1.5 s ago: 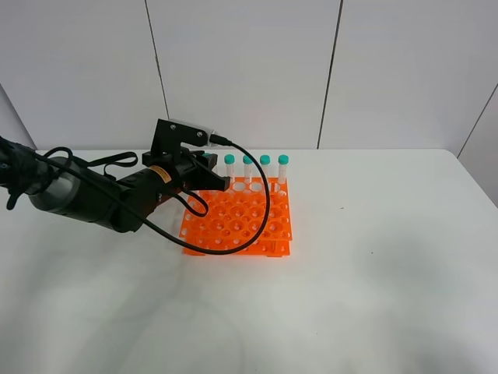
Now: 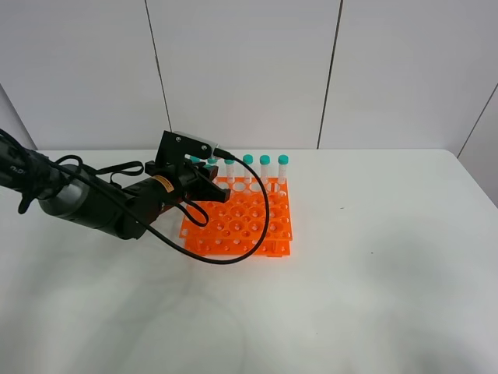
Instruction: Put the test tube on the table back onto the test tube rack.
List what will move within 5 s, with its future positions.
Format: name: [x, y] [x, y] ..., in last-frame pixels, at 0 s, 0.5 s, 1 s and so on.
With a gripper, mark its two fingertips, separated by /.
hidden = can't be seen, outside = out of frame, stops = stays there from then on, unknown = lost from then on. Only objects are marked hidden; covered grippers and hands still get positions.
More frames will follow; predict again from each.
black robot gripper: [228, 196]/[216, 171] [229, 193]/[218, 169] [226, 191]/[214, 167] [225, 191]/[213, 167] [225, 192]/[214, 168] [225, 193]/[214, 169] [226, 193]/[215, 169] [227, 192]/[216, 169] [227, 192]/[216, 169] [226, 186]/[216, 164] [225, 180]/[217, 158]

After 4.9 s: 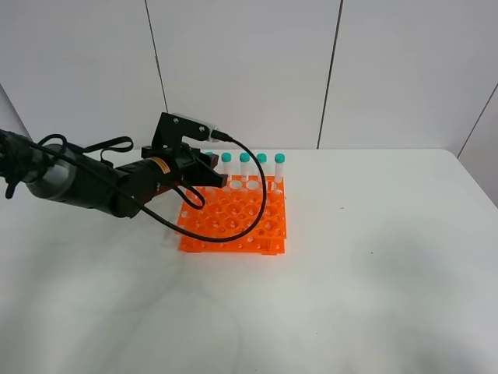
black robot gripper: [226, 181]/[217, 159] [220, 162]/[216, 141] [184, 155]/[179, 138] [132, 171]/[126, 151] [72, 214]/[68, 182] [24, 249]/[21, 207] outside outside outside outside outside

